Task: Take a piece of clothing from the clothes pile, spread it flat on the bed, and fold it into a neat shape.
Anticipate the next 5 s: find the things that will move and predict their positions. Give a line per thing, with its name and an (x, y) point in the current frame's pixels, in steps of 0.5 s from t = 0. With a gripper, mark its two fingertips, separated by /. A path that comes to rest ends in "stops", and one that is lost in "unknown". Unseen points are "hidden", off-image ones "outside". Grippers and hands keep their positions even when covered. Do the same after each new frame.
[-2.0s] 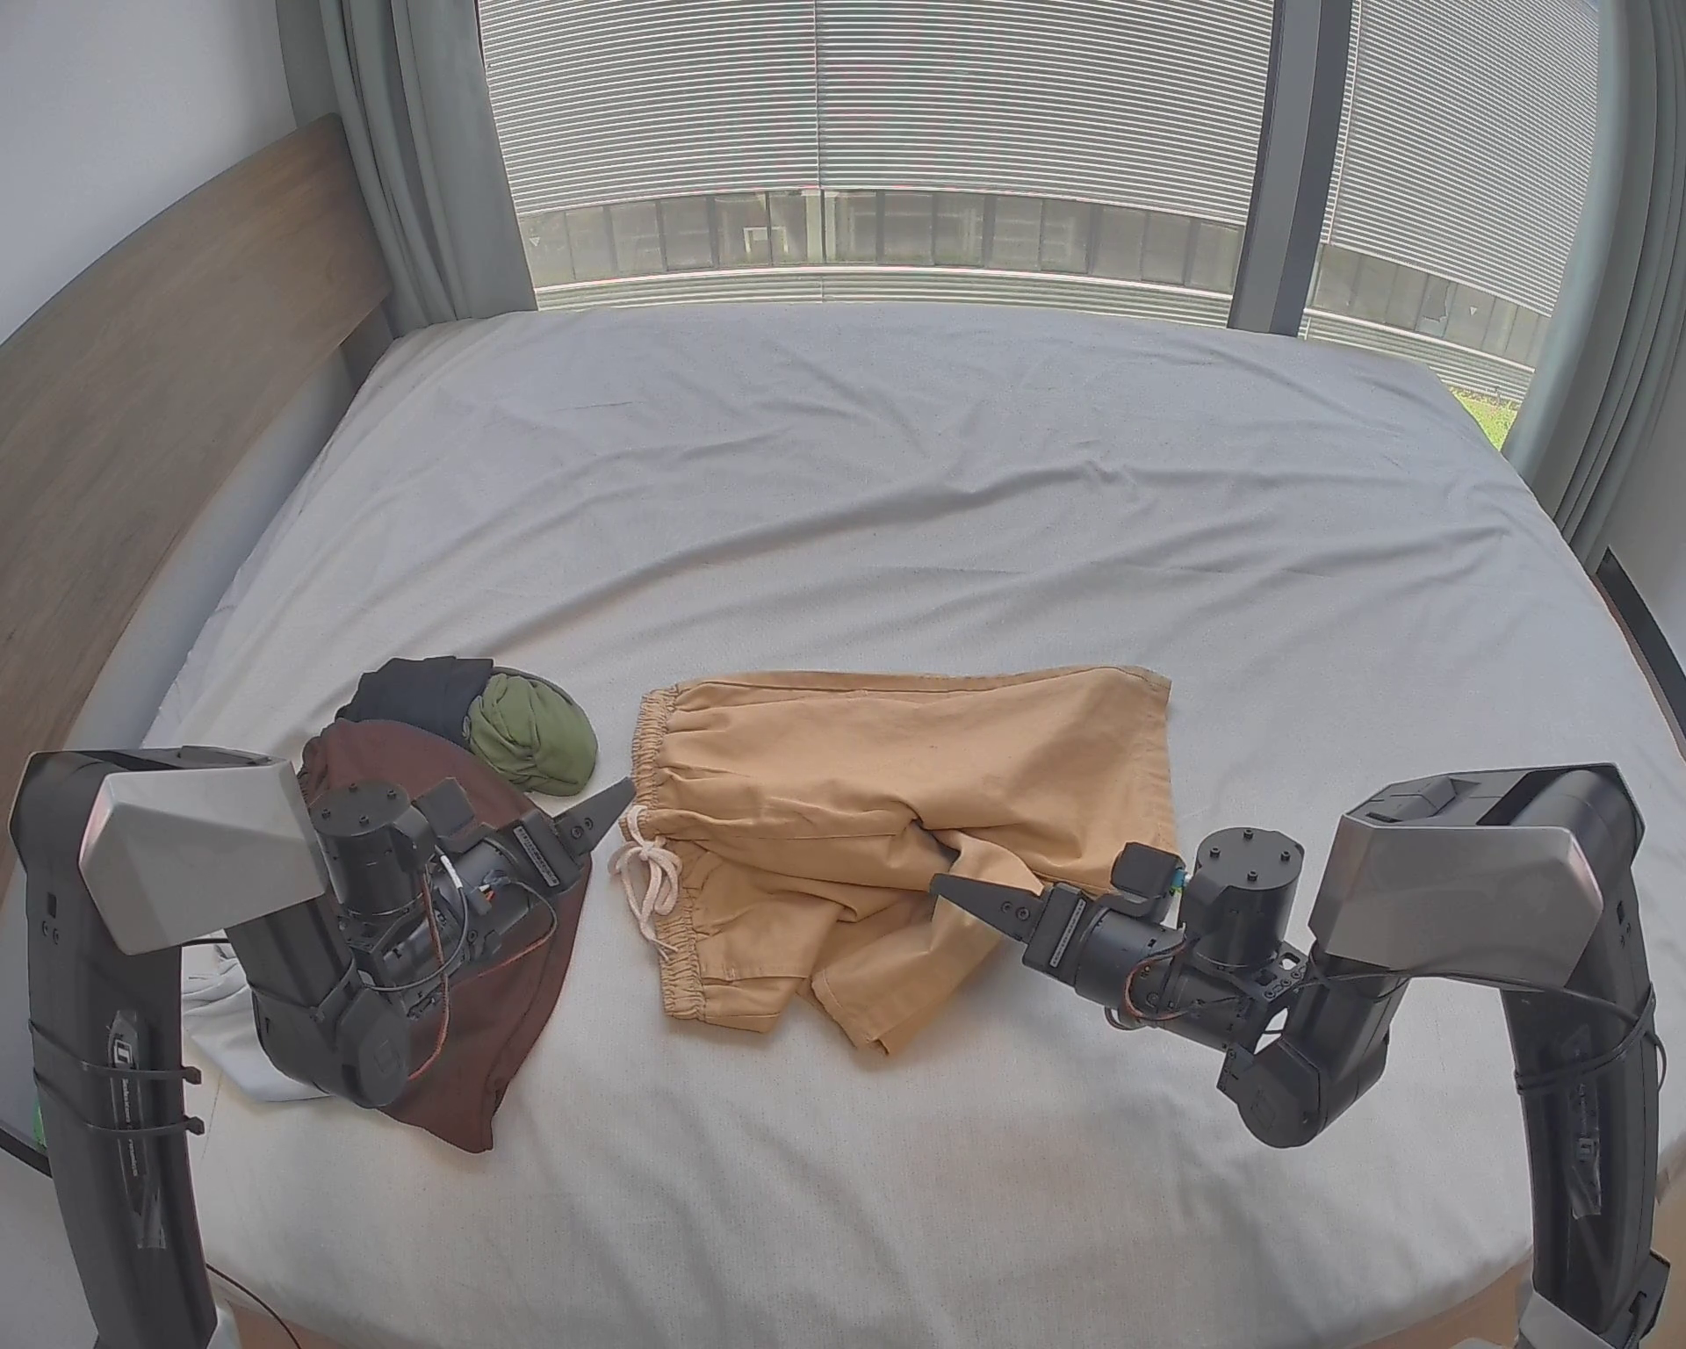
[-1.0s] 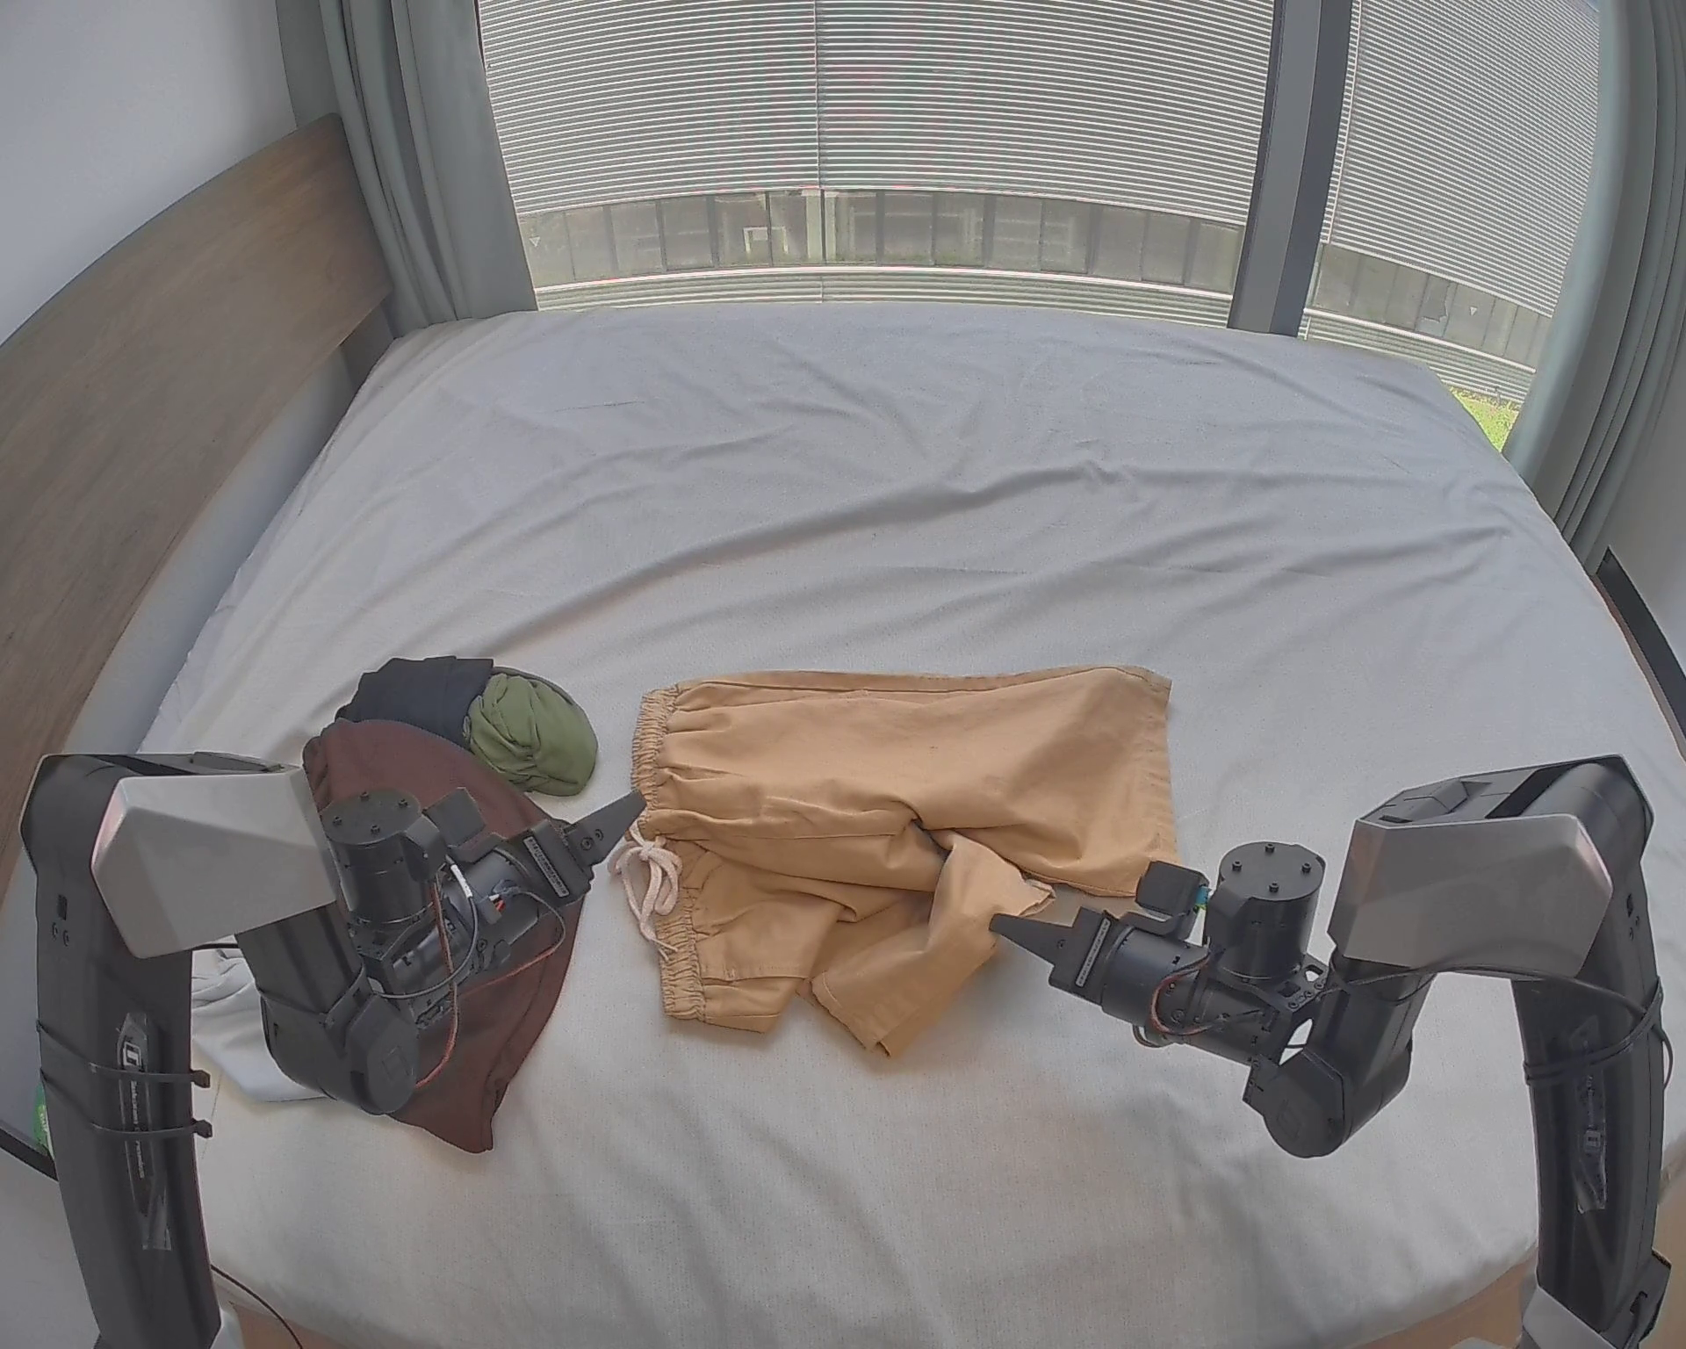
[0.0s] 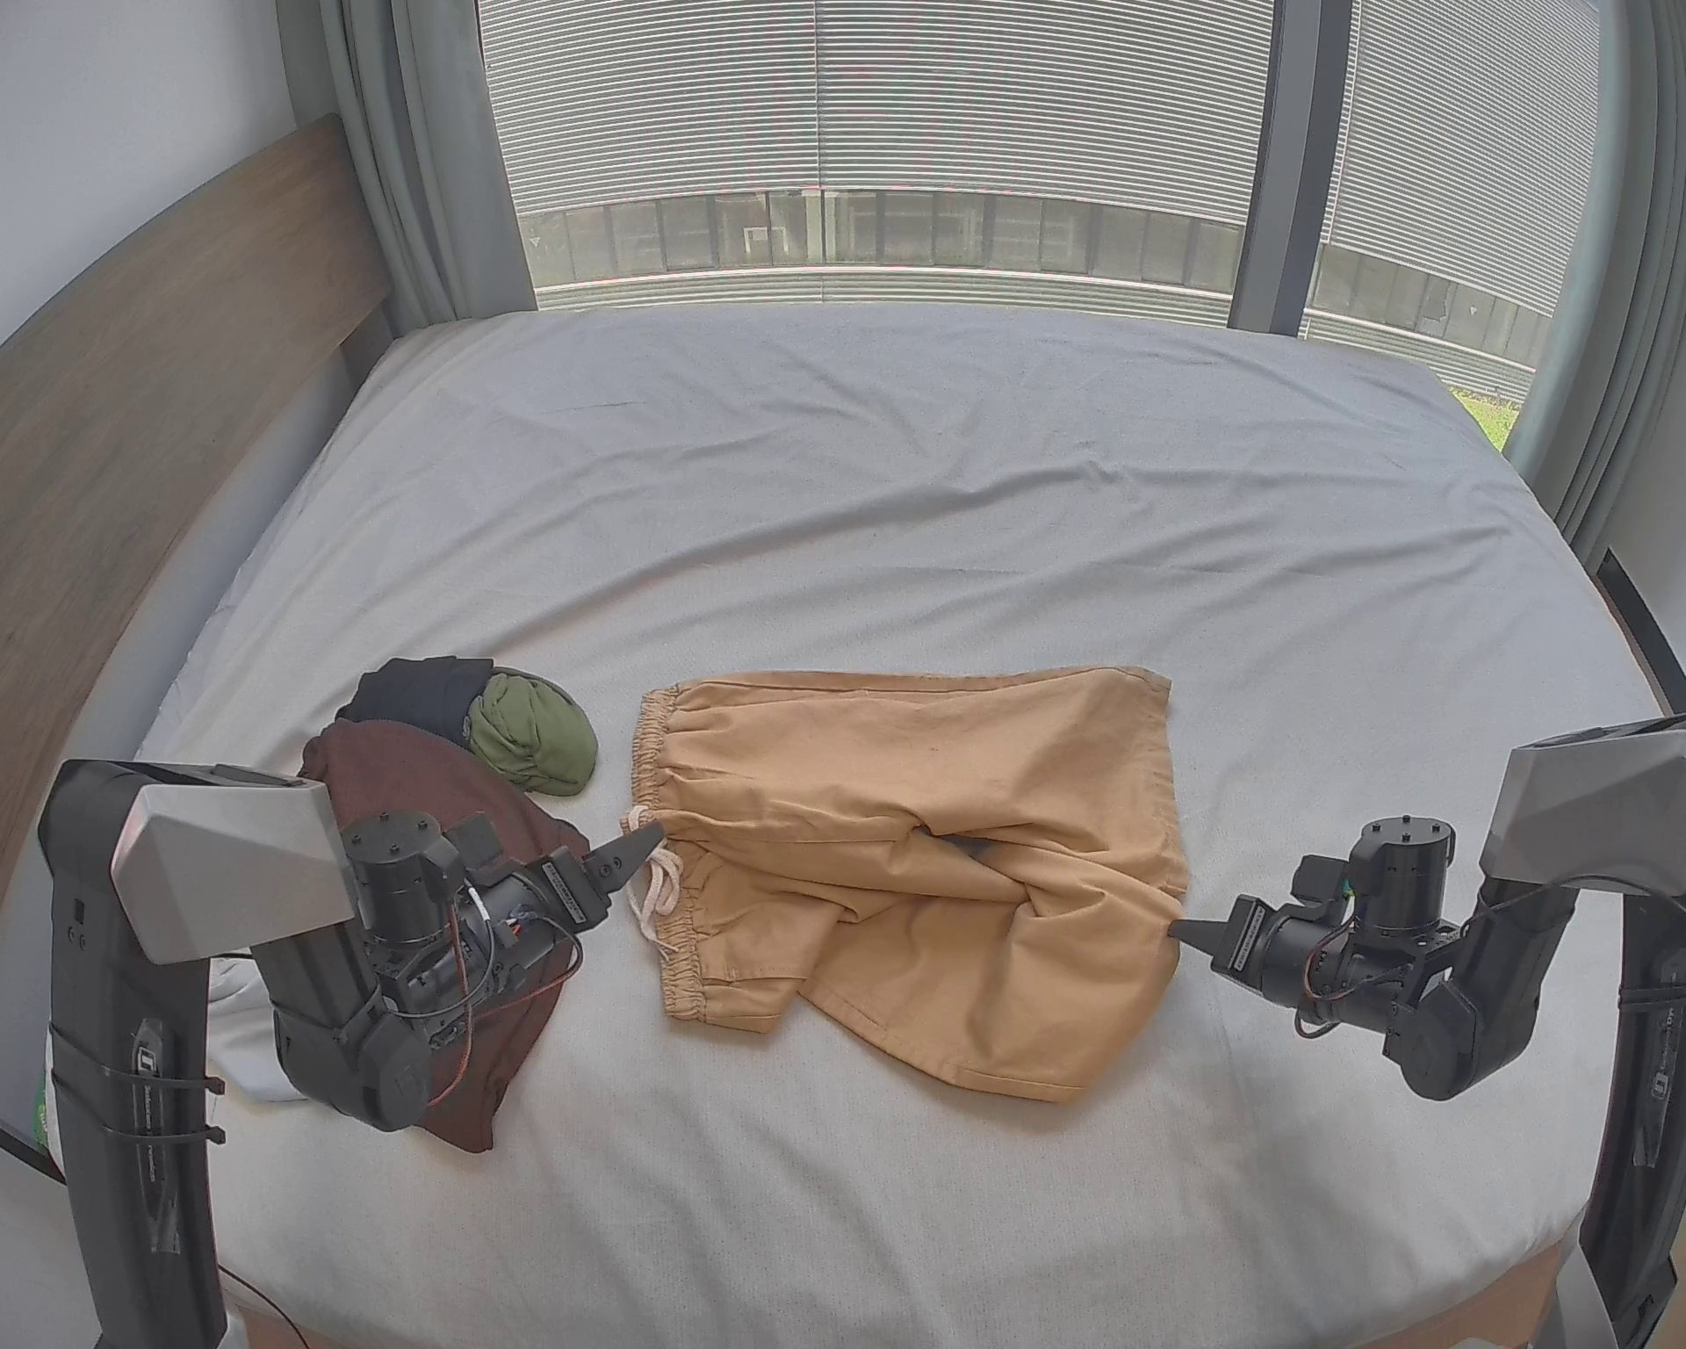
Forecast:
robot's left gripper: (580, 858)/(657, 826) (595, 882)/(673, 851) (611, 920)/(691, 892) (612, 922)/(692, 894) (612, 921)/(692, 894) (641, 938)/(721, 909) (648, 998)/(732, 967) (655, 995)/(738, 965) (679, 992)/(720, 978) (697, 982)/(703, 980) (698, 984)/(703, 982)
robot's right gripper: (1176, 920)/(1179, 922) (1189, 909)/(1192, 911) (1164, 894)/(1206, 915) (1095, 942)/(1161, 966) (1058, 1009)/(1117, 1029) (1079, 986)/(1133, 1009) (1082, 980)/(1136, 1002) (1080, 982)/(1135, 1005) (1080, 983)/(1134, 1005) (1073, 1023)/(1134, 1028) (1066, 1069)/(1130, 1065)

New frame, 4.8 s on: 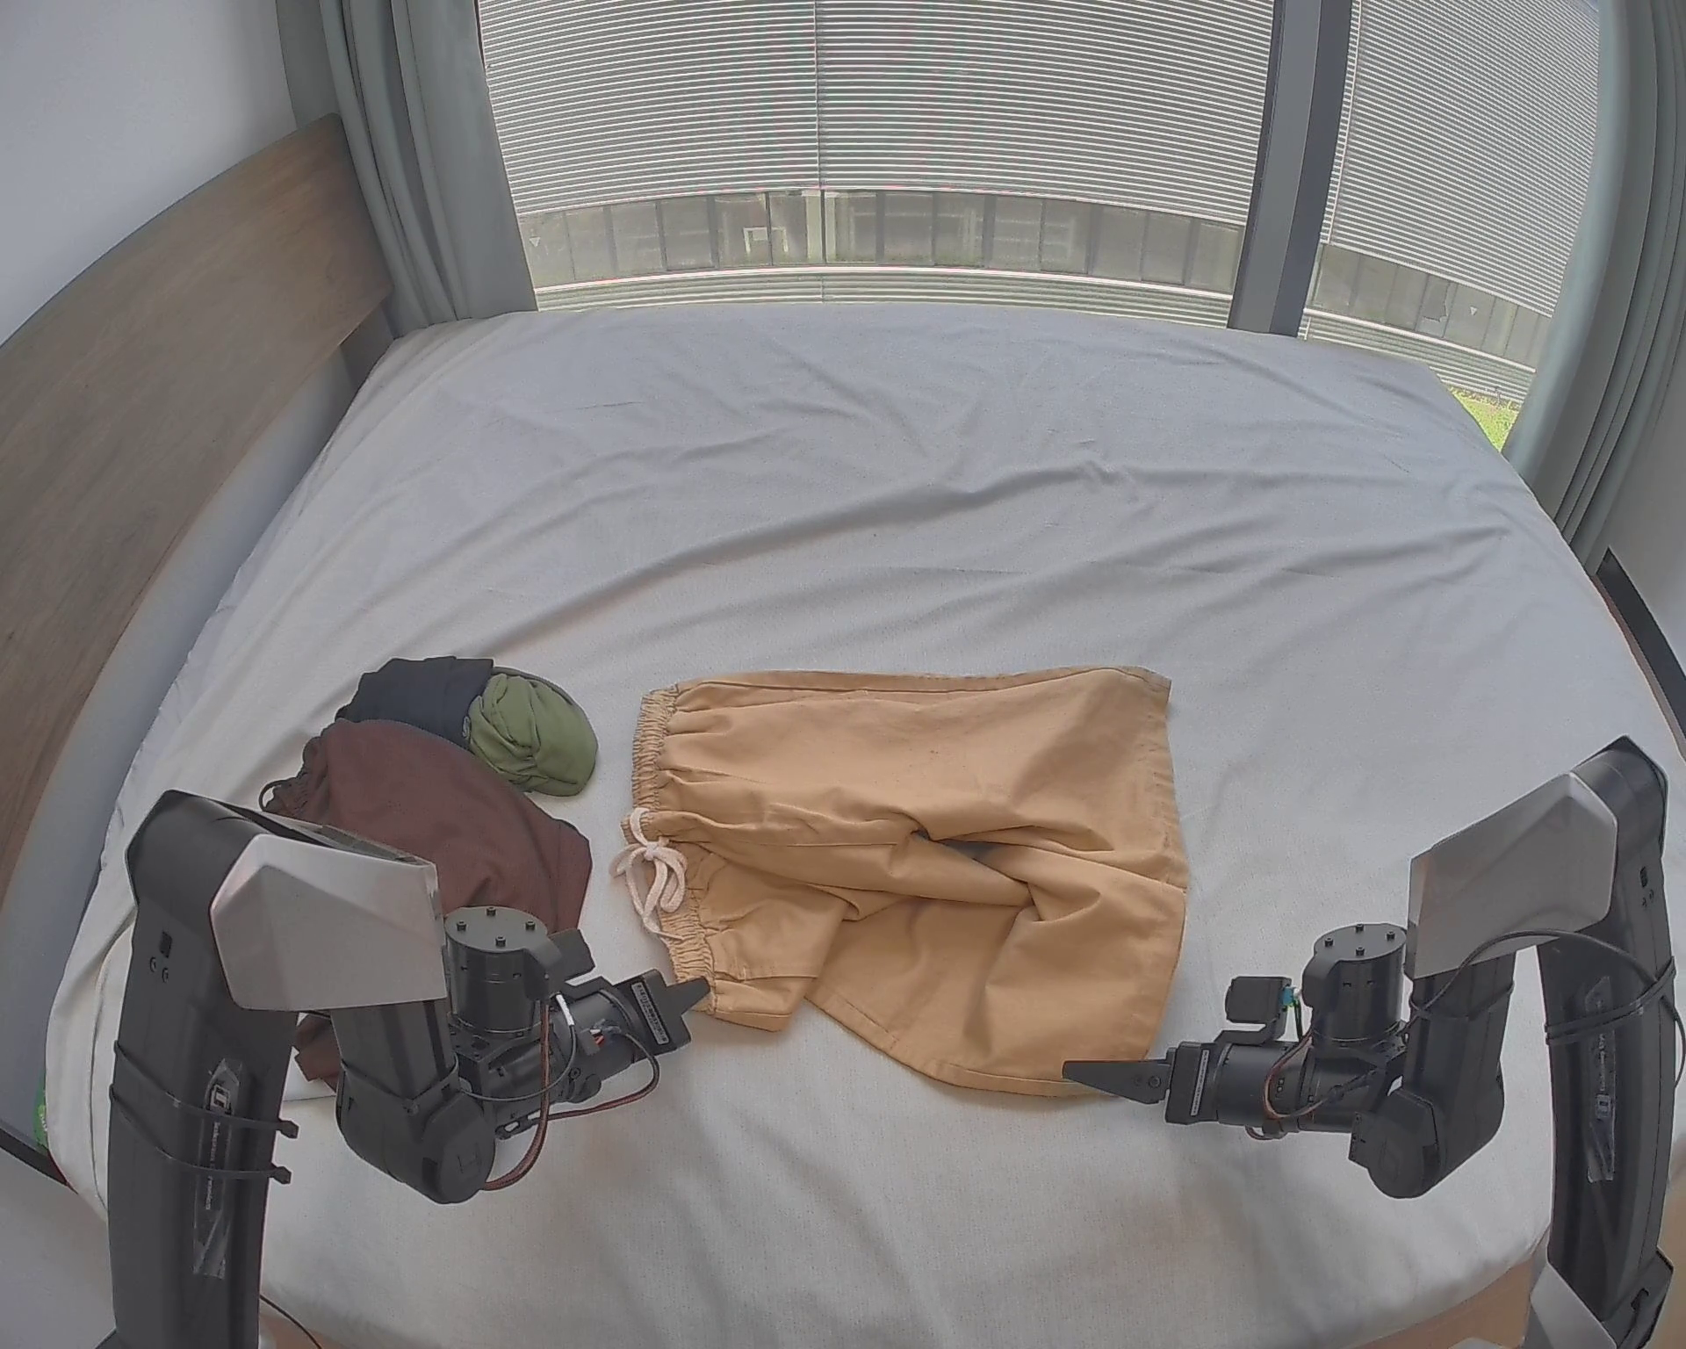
tan drawstring shorts: (917, 859) (917, 859) (917, 859) (917, 862) (917, 877) (914, 909) (911, 937) (912, 949) stops
robot's left gripper: (698, 983)/(703, 981) (698, 983)/(703, 981) (698, 984)/(703, 982) (698, 984)/(704, 982) (669, 1000)/(675, 998) (585, 1017)/(591, 1015) (580, 1083)/(586, 1082) (581, 1108)/(587, 1107) (553, 1101)/(624, 1092) (548, 1081)/(634, 1071) (553, 1077)/(638, 1068)
robot's right gripper: (1069, 1061)/(1133, 1058) (1063, 1065)/(1128, 1061) (1058, 1069)/(1120, 1063) (1094, 1069)/(1097, 1069) (1148, 1093)/(1152, 1092) (1196, 1104)/(1199, 1104) (1223, 1115)/(1227, 1114) (1230, 1121)/(1233, 1120) (1209, 1118)/(1252, 1111) (1185, 1001)/(1239, 1021) (1124, 958)/(1176, 982)

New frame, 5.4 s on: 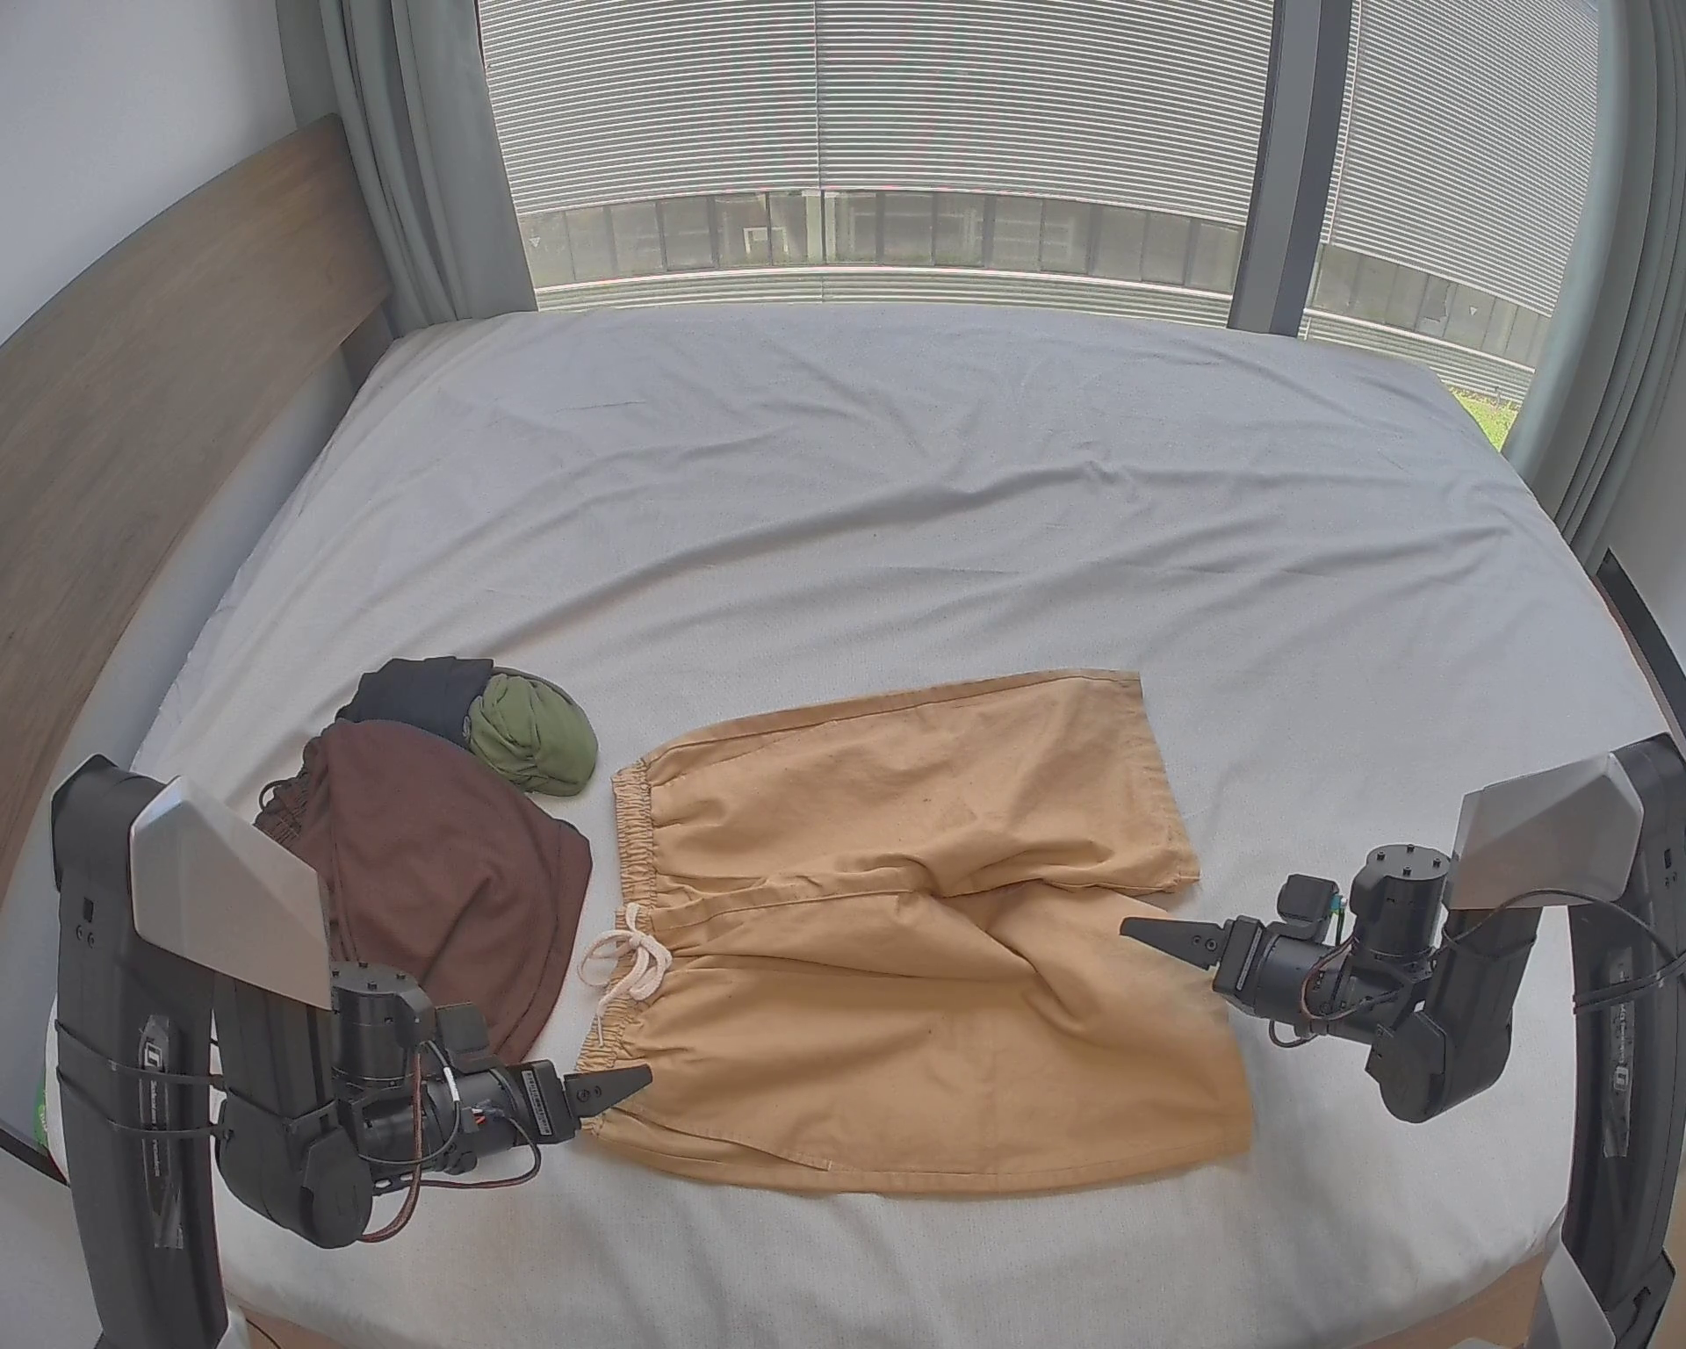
robot's left gripper: (559, 1081)/(645, 1073) (562, 1085)/(647, 1076) (565, 1090)/(651, 1082) (568, 1093)/(654, 1086) (569, 1095)/(655, 1088) (565, 1093)/(651, 1085) (550, 1090)/(638, 1079) (553, 1102)/(641, 1092) (588, 1098)/(605, 1095) stops
robot's right gripper: (1127, 921)/(1171, 950) (1156, 879)/(1196, 911) (1159, 880)/(1200, 913) (1159, 887)/(1189, 913) (1205, 889)/(1207, 891) (1203, 895)/(1206, 898) (1209, 863)/(1257, 887) (1219, 839)/(1268, 862) (1220, 840)/(1269, 863) (1175, 979)/(1237, 972) (1167, 1079)/(1232, 1060)

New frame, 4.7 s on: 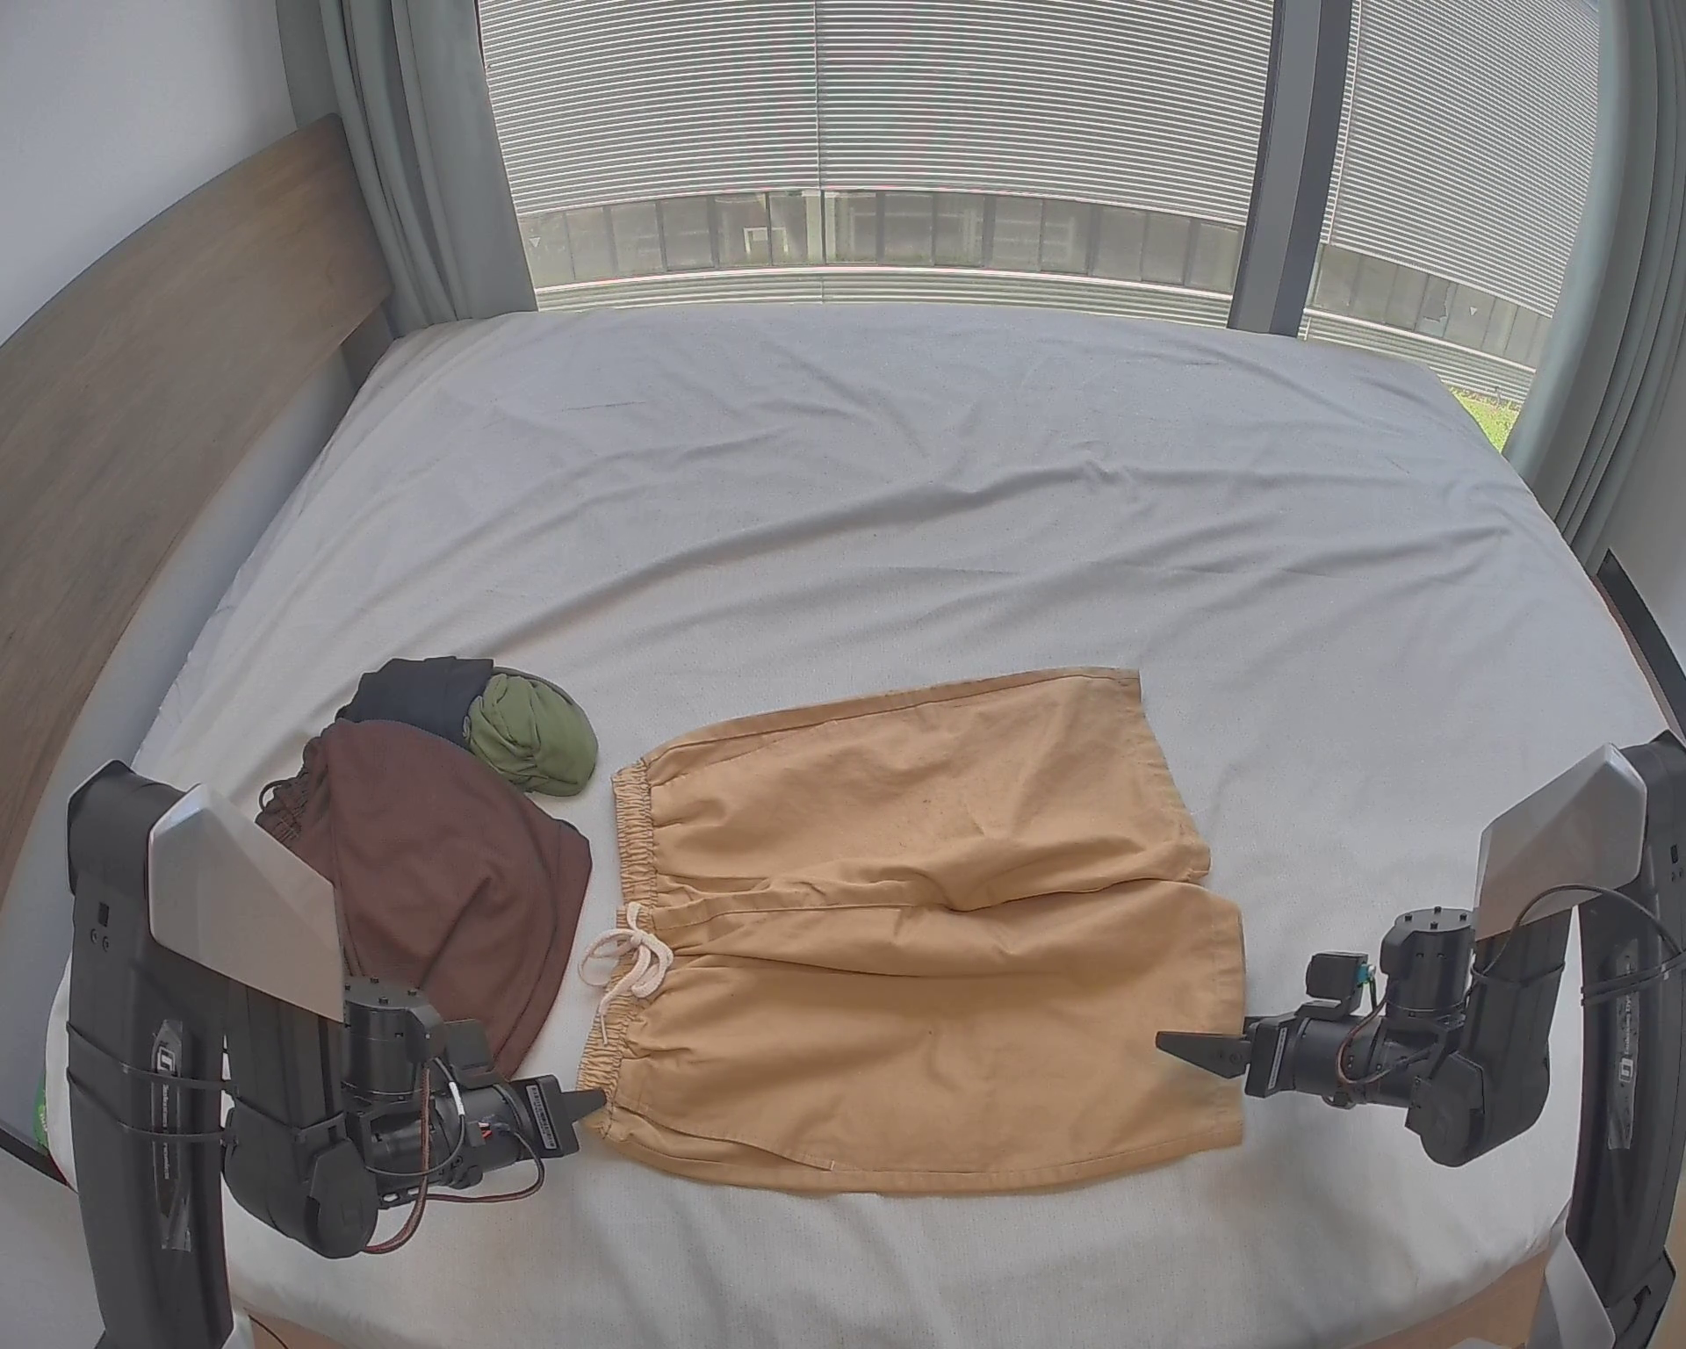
tan drawstring shorts: (919, 946) (919, 946) (919, 946) (919, 952) (919, 958) (918, 968) (917, 971) (914, 946) (911, 907) (916, 881) (920, 871)
robot's left gripper: (595, 1096)/(601, 1095) (596, 1096)/(601, 1095) (595, 1096)/(601, 1095) (596, 1095)/(602, 1095) (596, 1118)/(602, 1118) (580, 1136)/(586, 1136) (579, 1157)/(585, 1157) (591, 1081)/(597, 1080) (601, 1022)/(606, 1020) (607, 974)/(611, 970) (622, 941)/(625, 936)
robot's right gripper: (1164, 1030)/(1228, 1017) (1168, 1105)/(1234, 1084) (1157, 1134)/(1224, 1110) (1196, 1122)/(1200, 1121) (1201, 1130)/(1205, 1128) (1214, 1161)/(1218, 1159) (1224, 1159)/(1228, 1157) (1233, 1068)/(1237, 1066) (1237, 960)/(1241, 959) (1241, 909)/(1245, 908) (1240, 855)/(1243, 855)

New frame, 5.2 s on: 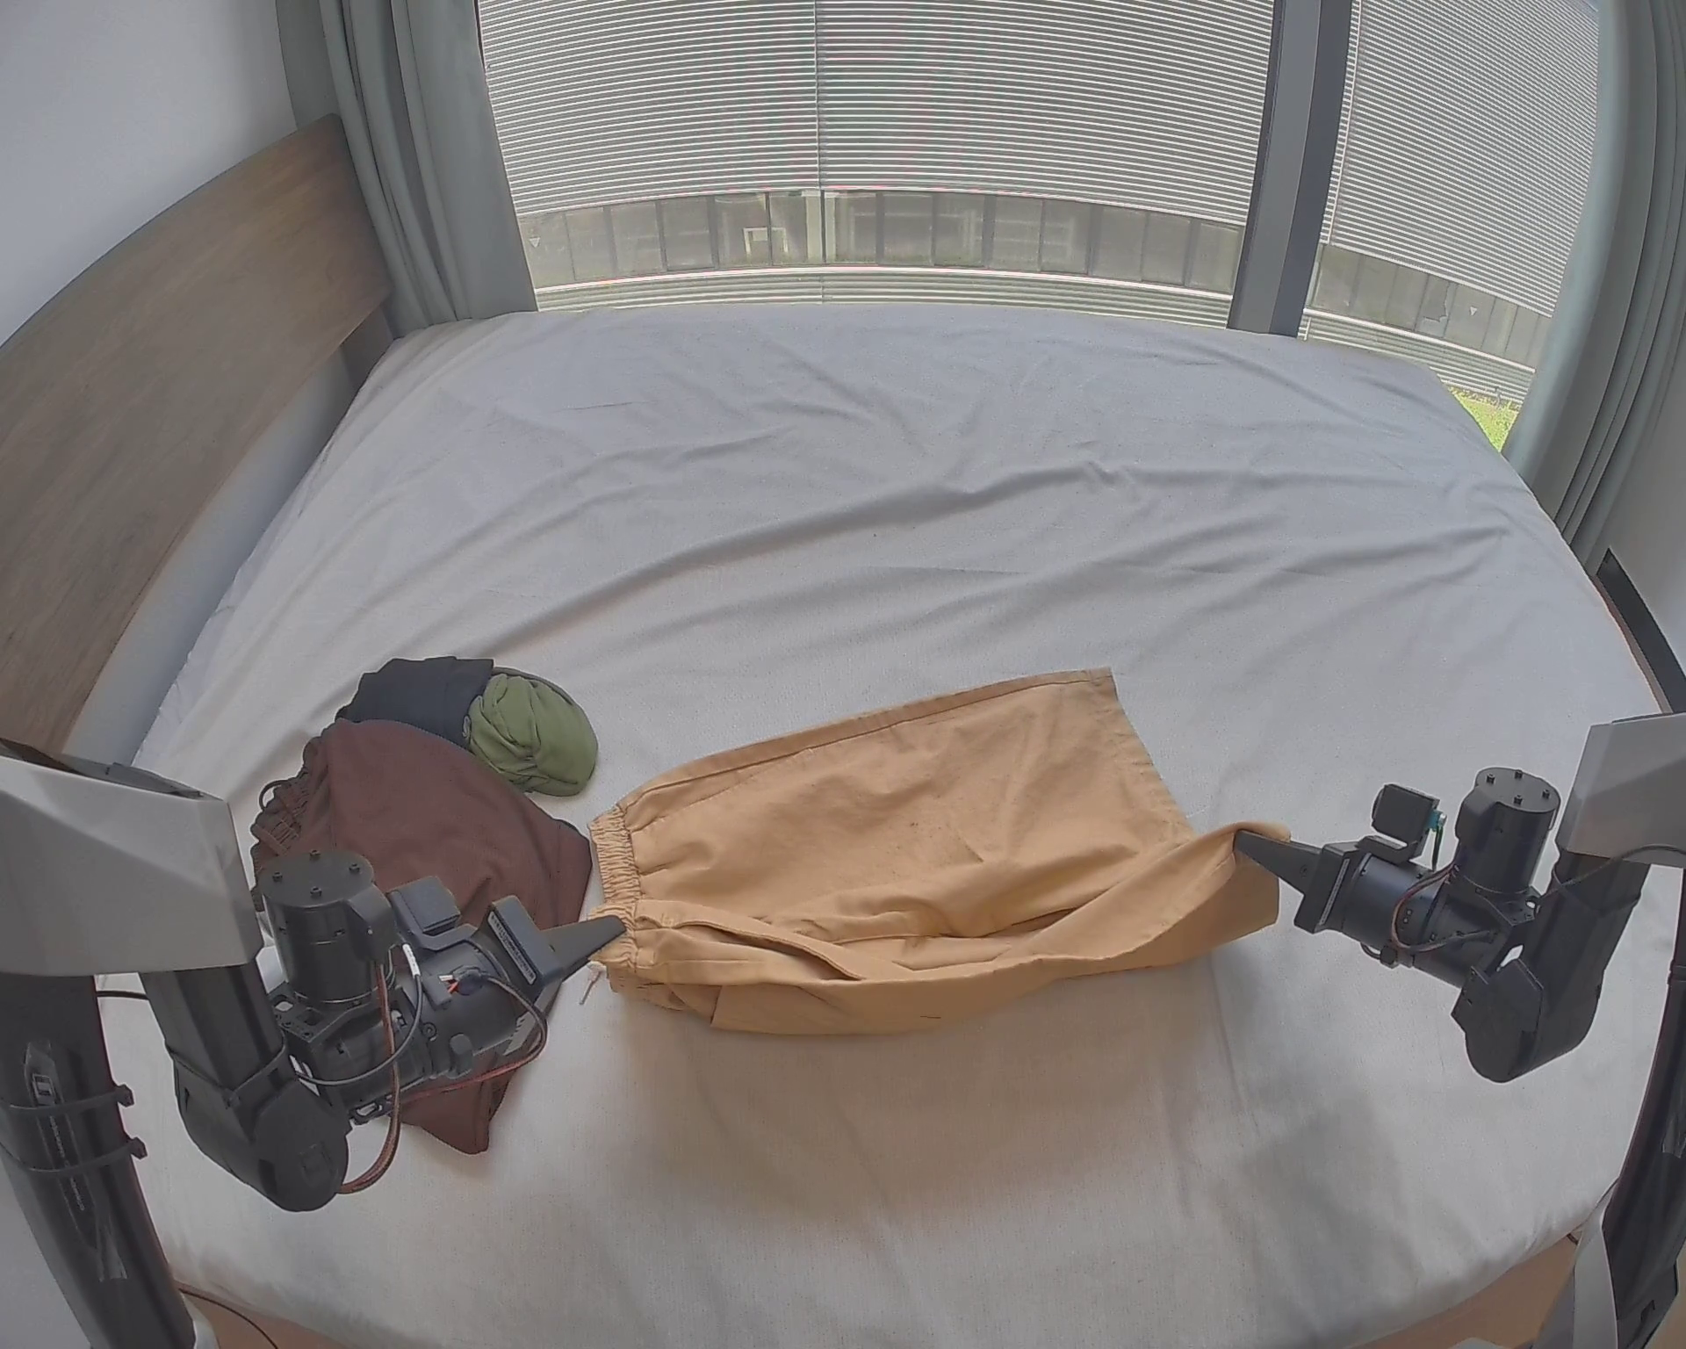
tan drawstring shorts: (922, 867) (924, 854) (925, 842) (926, 831) (928, 820) (930, 809) (925, 812) (922, 809) (919, 809) (914, 812) (911, 825)
robot's left gripper: (614, 930)/(618, 925) (609, 897)/(612, 891) (597, 879)/(600, 873) (588, 862)/(591, 857) (577, 848)/(580, 842) (573, 835)/(575, 828) (575, 836)/(578, 830) (570, 832)/(573, 826) (571, 830)/(574, 824) (577, 819)/(580, 813) (573, 833)/(589, 799)
robot's right gripper: (1242, 833)/(1245, 833) (1239, 782)/(1242, 783) (1223, 722)/(1226, 722) (1204, 671)/(1208, 672) (1192, 635)/(1196, 636) (1182, 614)/(1185, 615) (1161, 622)/(1165, 623) (1156, 618)/(1160, 619) (1143, 621)/(1147, 622) (1127, 624)/(1131, 626) (1110, 613)/(1136, 621)

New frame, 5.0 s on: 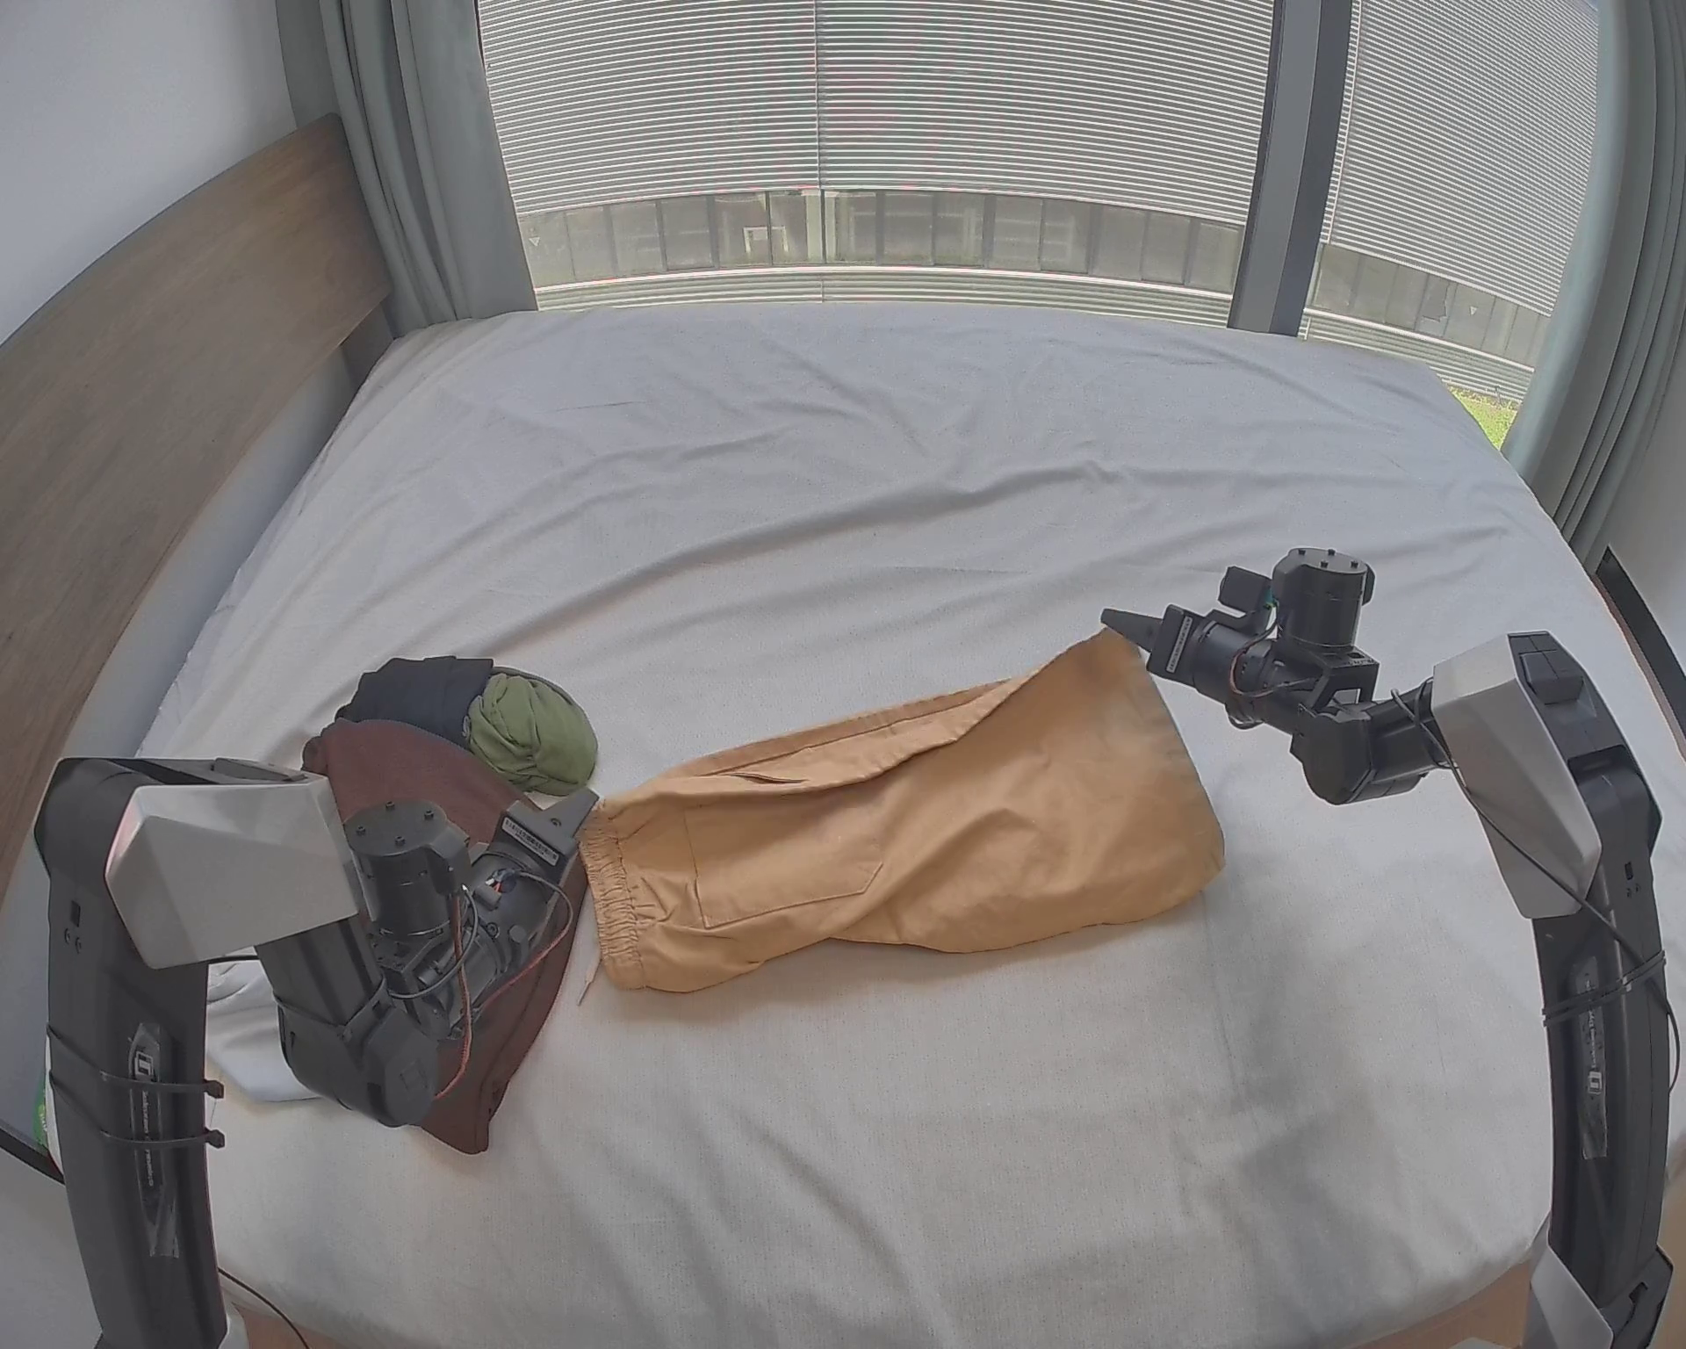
robot's left gripper: (573, 833)/(589, 799) (551, 847)/(588, 760) (574, 850)/(635, 781) (557, 856)/(644, 843) (532, 869)/(627, 867) (537, 878)/(630, 875) (539, 886)/(632, 883) (542, 892)/(636, 889) stops
robot's right gripper: (1110, 613)/(1136, 621) (1079, 611)/(1149, 634) (1107, 673)/(1181, 698) (1148, 746)/(1217, 768) (1133, 828)/(1204, 850) (1122, 859)/(1193, 882) (1115, 884)/(1187, 908) (1078, 841)/(1142, 878) (1032, 841)/(1096, 874) (1049, 851)/(1070, 862) (1076, 877)/(1083, 880)

